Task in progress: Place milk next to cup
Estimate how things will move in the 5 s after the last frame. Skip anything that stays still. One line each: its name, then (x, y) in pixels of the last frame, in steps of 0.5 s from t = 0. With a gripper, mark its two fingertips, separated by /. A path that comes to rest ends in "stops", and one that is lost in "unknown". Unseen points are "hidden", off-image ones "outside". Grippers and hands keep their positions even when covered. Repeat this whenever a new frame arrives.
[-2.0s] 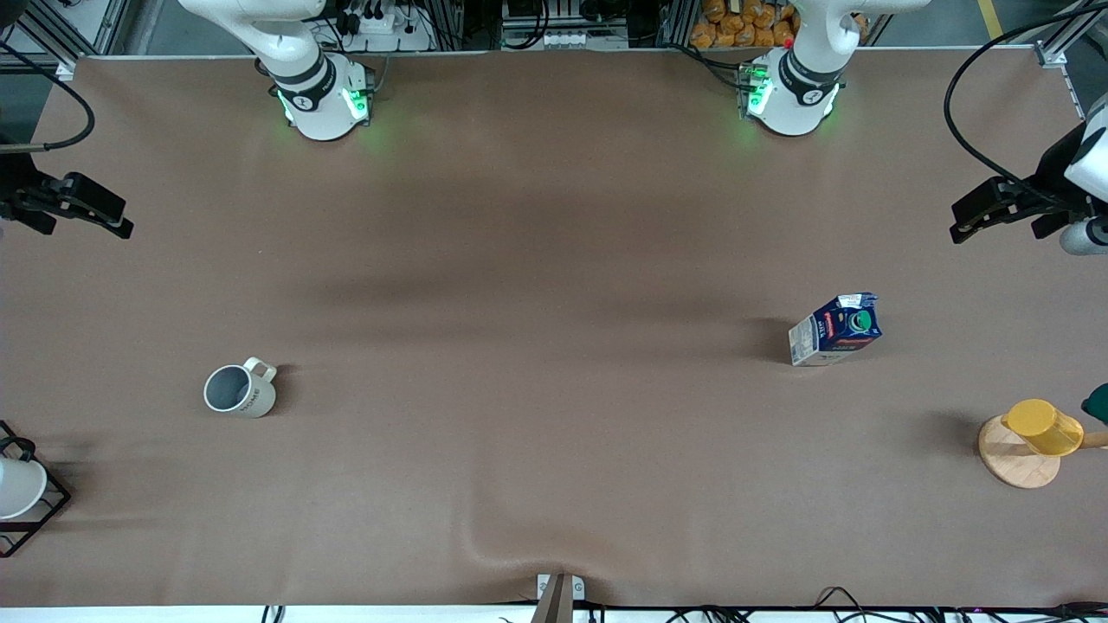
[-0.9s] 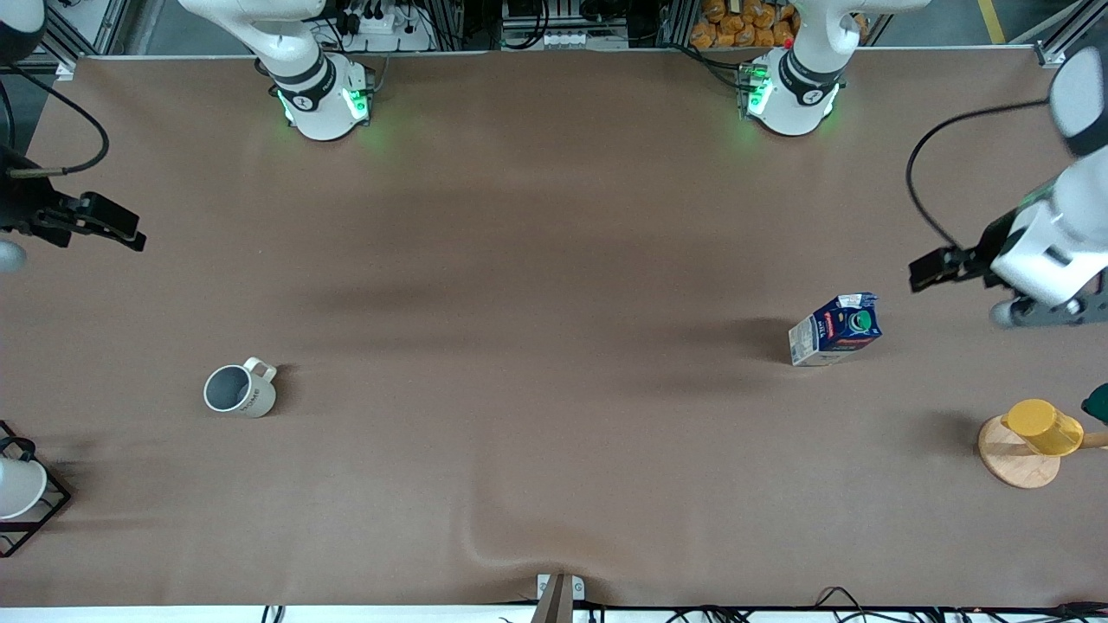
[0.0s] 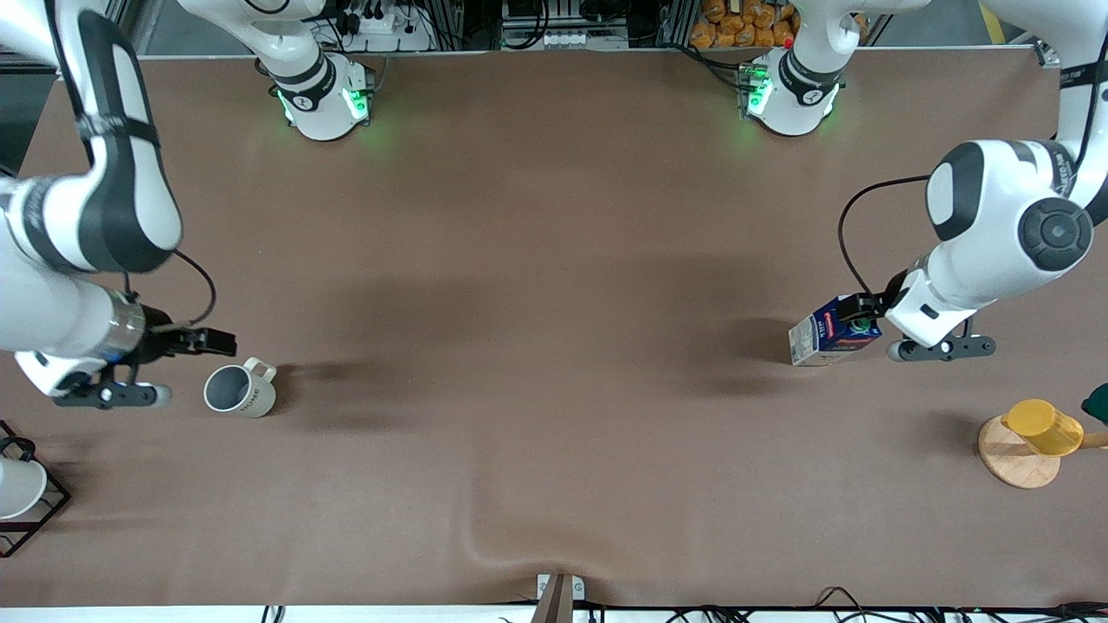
grey mug: (241, 388) (241, 388) (241, 388) (244, 389) (250, 410) (357, 387) (477, 360) (514, 350) (524, 346) (535, 342) (535, 351)
blue and white milk carton: (834, 331) (834, 331) (835, 331) (843, 336) (840, 330) (831, 326) (821, 323) (809, 318) (797, 314) (784, 309) (763, 300)
robot's left gripper: (844, 319)/(897, 315) (829, 325)/(881, 323) (838, 327)/(862, 325) (850, 328)/(874, 327) (850, 318)/(875, 318) (846, 315)/(872, 316) (827, 312)/(853, 312) (826, 311)/(852, 311) (808, 308)/(834, 307) (787, 298)/(813, 296) (768, 288)/(794, 286)
robot's right gripper: (174, 350)/(230, 349) (214, 386)/(263, 382) (232, 385)/(277, 381) (251, 384)/(262, 383) (253, 402)/(256, 401) (355, 392)/(357, 391) (491, 340)/(492, 338) (529, 319)/(531, 317) (539, 322)/(541, 321) (551, 318)/(552, 317) (541, 329)/(542, 328)

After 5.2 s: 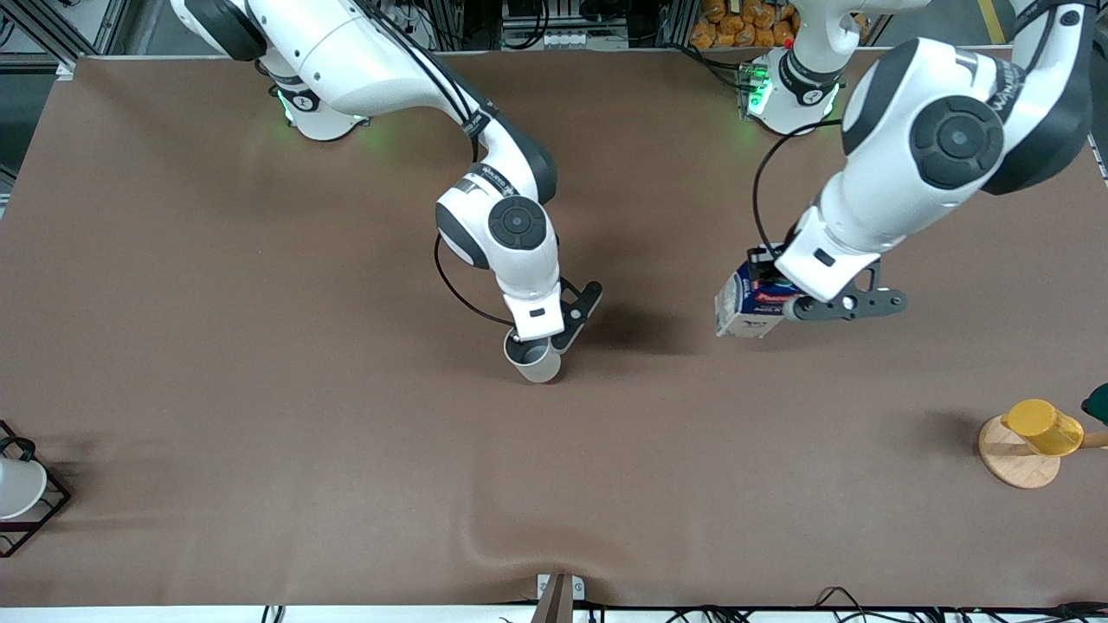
blue and white milk carton: (755, 296) (730, 286) (728, 285) (713, 279) (679, 268) (634, 264) (591, 280) (568, 301) (560, 309) stops
robot's left gripper: (759, 280)/(785, 277) (733, 269)/(759, 266) (734, 269)/(760, 266) (716, 262)/(742, 259) (678, 251)/(704, 249) (626, 242)/(651, 242) (585, 264)/(609, 265) (565, 284)/(588, 286) (556, 296)/(578, 298) (538, 293)/(589, 297) (611, 309)/(673, 306)
robot's right gripper: (539, 331)/(540, 329) (537, 334)/(537, 332) (536, 343)/(538, 325) (544, 353)/(548, 307) (451, 398)/(474, 347) (248, 406)/(302, 357) (133, 273)/(207, 251) (120, 241)/(193, 231) (112, 241)/(185, 232) (92, 239)/(165, 234) (52, 228)/(125, 227)

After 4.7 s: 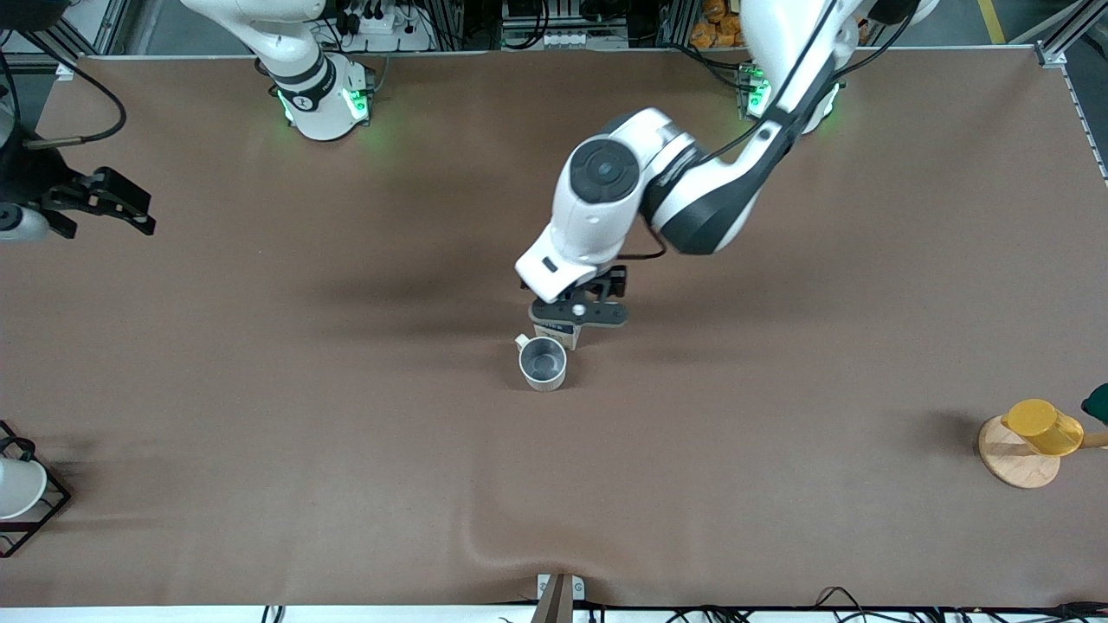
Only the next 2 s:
robot's left gripper: (541, 294)/(596, 297) (716, 320)/(781, 308) (837, 288)/(906, 275) (871, 267)/(942, 255) (887, 250)/(960, 241)
robot's right gripper: (79, 233)/(152, 230) (51, 227)/(124, 226) (57, 226)/(129, 228) (66, 216)/(136, 221) (81, 209)/(151, 212)

